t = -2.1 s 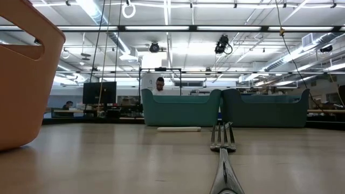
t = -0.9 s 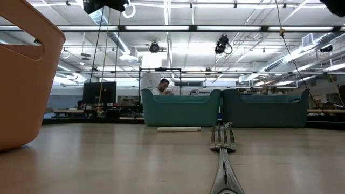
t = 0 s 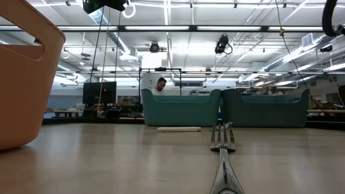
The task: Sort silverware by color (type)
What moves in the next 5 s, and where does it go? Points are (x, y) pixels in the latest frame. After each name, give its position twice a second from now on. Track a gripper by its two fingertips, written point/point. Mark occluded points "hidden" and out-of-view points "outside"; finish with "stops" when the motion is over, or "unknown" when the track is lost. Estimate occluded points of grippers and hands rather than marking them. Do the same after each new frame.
white-handled knife: hidden hidden hidden hidden (184, 17) (185, 9) (187, 6) (188, 8) (188, 10) (187, 7) (183, 12)
robot's left gripper: (124, 10)/(126, 3) (124, 10)/(126, 3) (124, 10)/(126, 3) (125, 10)/(126, 4) (148, 4)/outside (163, 0)/outside (180, 8)/(181, 1) (182, 2)/outside outside outside (184, 1)/(184, 1)
robot's right gripper: outside outside outside outside (209, 31)/(209, 31) outside outside outside outside (186, 1)/(186, 1) (186, 5)/(187, 9)

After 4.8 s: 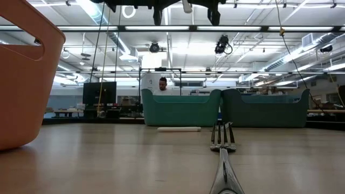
white-handled knife: (186, 2) (180, 26) (179, 87) hidden hidden hidden hidden hidden hidden hidden hidden
white-handled knife: (191, 129) (191, 129) (191, 129) (191, 129) (191, 129) (191, 129) (191, 129) (191, 129) (190, 129) (186, 129) (183, 121)
robot's left gripper: outside (178, 15)/(178, 15) (183, 72)/(184, 72) (186, 86)/(187, 86) (187, 64)/(189, 63) (198, 62)/(200, 60) (208, 101)/(212, 100) (204, 114)/(208, 113) (199, 127)/(202, 128) (193, 143)/(195, 144) (196, 123)/(197, 123)
robot's right gripper: outside/(185, 0) (194, 15)/(196, 21) (203, 24)/(205, 29) (205, 27)/(207, 31) (207, 31)/(209, 35) (206, 20)/(208, 25) outside outside outside outside outside

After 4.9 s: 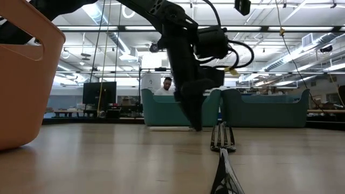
white-handled knife: (183, 128) (181, 90) (181, 90) (182, 97) hidden hidden hidden hidden hidden hidden hidden
robot's left gripper: (197, 131)/(198, 131) (194, 86)/(194, 86) (187, 73)/(187, 73) (187, 95)/(187, 95) (185, 97)/(188, 96) (172, 56)/(175, 54) (161, 1)/outside outside outside outside outside
robot's right gripper: outside outside outside (219, 3)/(220, 8) (223, 13)/(224, 17) (225, 15)/(226, 19) outside/(225, 2) outside outside outside outside

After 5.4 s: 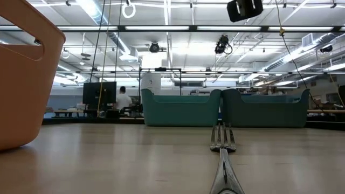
metal fork: (225, 163) (225, 163) (225, 163) (225, 163) (225, 163) (225, 163) (225, 163) (223, 165) (237, 164) (213, 112) (200, 54)
robot's left gripper: outside outside outside outside outside outside outside outside outside outside (148, 6)/outside
robot's right gripper: outside (225, 58)/(235, 72) (231, 97)/(239, 109) (244, 115)/(249, 126) (233, 112)/(237, 122) (220, 103)/(226, 114) (217, 115)/(223, 127) (220, 122)/(224, 130) (227, 126)/(228, 126) (213, 84)/(214, 84) (213, 40)/(213, 40)

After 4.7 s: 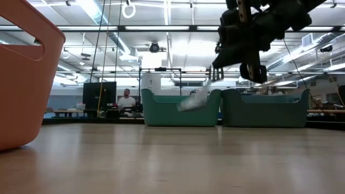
metal fork: (203, 91) (197, 29) (210, 17) (213, 20) (212, 20) hidden hidden hidden hidden hidden hidden
robot's left gripper: outside (164, 17)/(165, 5) (206, 18)/(212, 0) (219, 26)/(226, 9) (219, 26)/(225, 12) (217, 27)/(218, 25) (143, 7)/(143, 5) outside outside outside outside
robot's right gripper: (215, 66)/(215, 66) (214, 24)/(214, 25) (230, 10)/(230, 10) (232, 14)/(232, 14) (230, 16)/(230, 16) (228, 7)/(228, 8) (228, 2)/(227, 9) outside/(226, 3) outside outside outside

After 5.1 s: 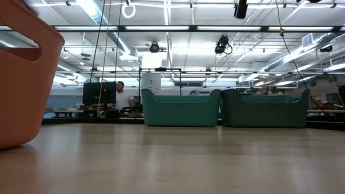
robot's left gripper: outside outside outside outside (68, 32)/(62, 26) (67, 59)/(61, 55) (67, 63)/(61, 58) (68, 62)/(62, 57) (74, 48)/(69, 42) (84, 43)/(83, 37) (87, 46)/(86, 40)
robot's right gripper: outside outside outside outside (273, 17)/(269, 23) (274, 17)/(270, 23) (273, 19)/(269, 25) (273, 19)/(269, 25) (272, 19)/(269, 25) (268, 23)/(266, 29) (268, 23)/(266, 29)

